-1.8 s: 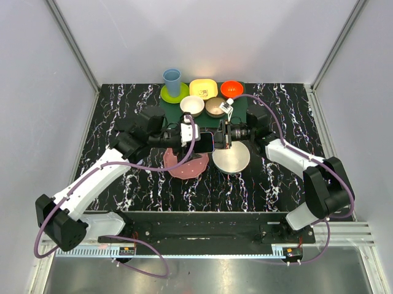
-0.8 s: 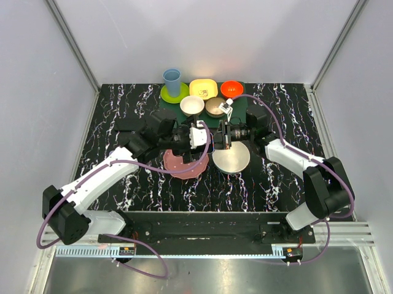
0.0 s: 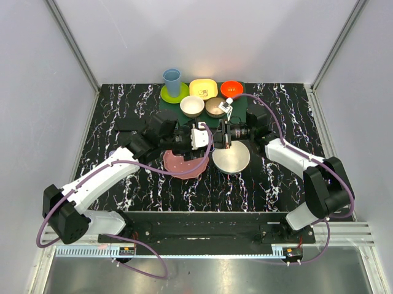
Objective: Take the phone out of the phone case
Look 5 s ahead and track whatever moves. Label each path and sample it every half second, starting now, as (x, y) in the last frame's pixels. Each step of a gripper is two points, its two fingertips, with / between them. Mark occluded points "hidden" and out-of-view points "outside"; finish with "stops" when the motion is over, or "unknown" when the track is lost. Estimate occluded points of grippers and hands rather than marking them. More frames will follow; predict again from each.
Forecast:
phone with black screen: (195, 143) (195, 143) (197, 145) (197, 145) (195, 144) (194, 144) (194, 143) (199, 151) (208, 176) (222, 219) (222, 219)
black phone case: (196, 142) (196, 142) (198, 144) (197, 144) (196, 143) (195, 142) (195, 141) (198, 138) (201, 134) (208, 128) (226, 116)
robot's left gripper: (204, 133)/(206, 152) (204, 134)/(206, 153) (206, 136)/(208, 154) (206, 135)/(207, 153) (204, 135)/(206, 154) (204, 135)/(206, 153) (203, 134)/(206, 152) (203, 132)/(206, 149) (207, 145)/(206, 151) (207, 141)/(206, 159) (208, 144)/(206, 169)
robot's right gripper: (202, 148)/(203, 148) (203, 149)/(203, 148) (204, 150)/(205, 149) (204, 149)/(204, 149) (202, 150)/(202, 149) (202, 149)/(203, 149) (202, 148)/(202, 148) (203, 145)/(203, 145) (208, 141)/(209, 141) (217, 130)/(217, 130) (234, 120)/(235, 120)

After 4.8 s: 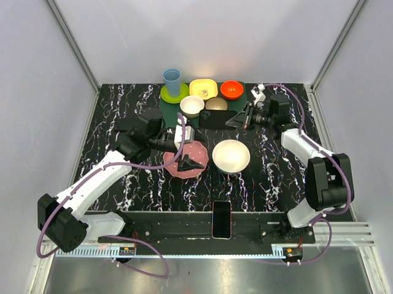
phone with black screen: (222, 219) (222, 219) (222, 219) (222, 219) (222, 219) (222, 219) (222, 219) (222, 219) (222, 219) (224, 218) (230, 212)
black phone case: (218, 119) (245, 108) (269, 98) (270, 98) (272, 99) (274, 100) (273, 100) (273, 101) (273, 101) (274, 100) (281, 99)
robot's left gripper: (207, 142)/(205, 167) (216, 155)/(212, 179) (227, 189)/(216, 209) (226, 206)/(209, 222) (229, 208)/(210, 218) (229, 215)/(207, 218) (232, 220)/(210, 222) (230, 220)/(211, 222) (229, 219)/(213, 222) (232, 216)/(215, 221) (239, 208)/(224, 216)
robot's right gripper: (227, 124)/(228, 124) (253, 112)/(254, 113) (276, 105)/(277, 105) (277, 106)/(278, 106) (279, 107)/(279, 107) (281, 107)/(282, 107) (280, 107)/(281, 108) (279, 108)/(280, 109) (280, 108)/(280, 108) (280, 108)/(281, 108) (286, 106)/(287, 106)

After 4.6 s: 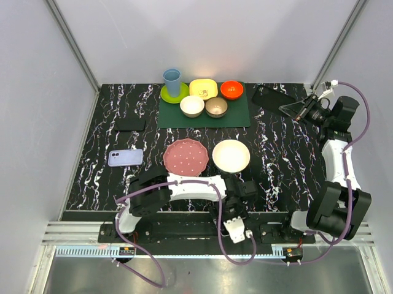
phone with black screen: (225, 217) (234, 209) (251, 195) (265, 184) (271, 174) (273, 158) (273, 151) (273, 146) stops
black phone case: (274, 100) (286, 98) (307, 96) (322, 96) (337, 98) (338, 99) (338, 100) (337, 105) (330, 119) (309, 138) (291, 151)
robot's left gripper: (234, 214)/(218, 220) (243, 203)/(228, 213) (257, 190)/(245, 202) (274, 182)/(264, 196) (284, 165)/(276, 179) (280, 145)/(275, 159) (279, 135)/(274, 153) (274, 135)/(272, 154) (269, 131)/(268, 157) (209, 130)/(212, 155) (178, 126)/(186, 150)
robot's right gripper: (281, 108)/(281, 108) (291, 105)/(291, 106) (313, 104)/(314, 105) (326, 105)/(327, 105) (341, 106)/(342, 107) (341, 108)/(342, 109) (340, 109)/(341, 110) (341, 113)/(342, 114) (336, 125)/(337, 126) (319, 147)/(320, 148) (295, 159)/(297, 160)

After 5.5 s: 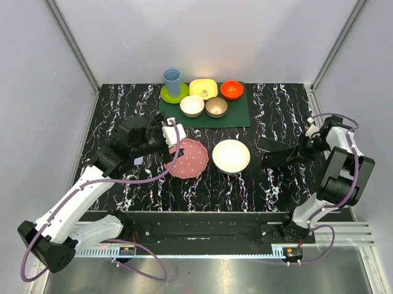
phone with black screen: (273, 146) (273, 146) (273, 146) (273, 146) (273, 147) (273, 147) (273, 148) (274, 145) (276, 140) (277, 136) (278, 133)
robot's right gripper: (288, 161)/(290, 162) (285, 161)/(291, 163) (286, 164)/(298, 166) (289, 153)/(301, 156) (268, 149)/(280, 150) (268, 149)/(279, 148) (271, 155)/(283, 153) (276, 150)/(288, 147) (276, 144)/(288, 140) (279, 145)/(291, 140) (284, 140)/(295, 136)

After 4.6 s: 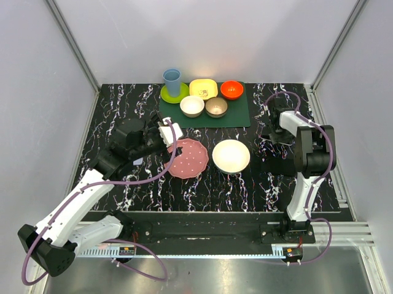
phone with black screen: (277, 135) (279, 132) (279, 130) (280, 129) (281, 127) (282, 126) stops
robot's right gripper: (281, 144)/(292, 140) (284, 140)/(296, 135) (283, 137)/(295, 133) (278, 136)/(289, 132) (277, 135)/(288, 130) (278, 134)/(289, 129) (282, 133)/(294, 128) (284, 131)/(295, 127) (283, 142)/(294, 135) (273, 157)/(279, 149) (274, 160)/(278, 151)

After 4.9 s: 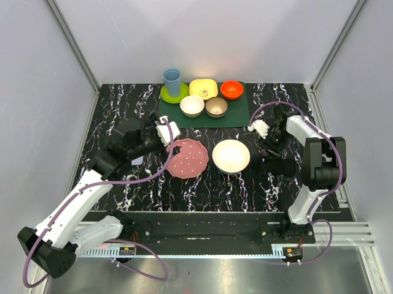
black phone case: (279, 166) (279, 166) (278, 162) (280, 150) stops
robot's left gripper: (169, 124)/(181, 146) (169, 124)/(181, 146) (169, 124)/(181, 146) (168, 124)/(181, 146) (167, 123)/(180, 145) (167, 123)/(180, 145) (167, 123)/(180, 145) (167, 123)/(179, 145) (165, 122)/(178, 143) (144, 117)/(161, 135) (113, 118)/(136, 131)
robot's right gripper: (273, 158)/(277, 149) (277, 161)/(280, 154) (281, 157)/(281, 157) (282, 139)/(282, 139) (282, 137)/(282, 137) (283, 139)/(283, 139) (284, 142)/(284, 142) (287, 145)/(286, 138) (285, 142)/(289, 123) (278, 131)/(296, 116) (285, 117)/(312, 112)

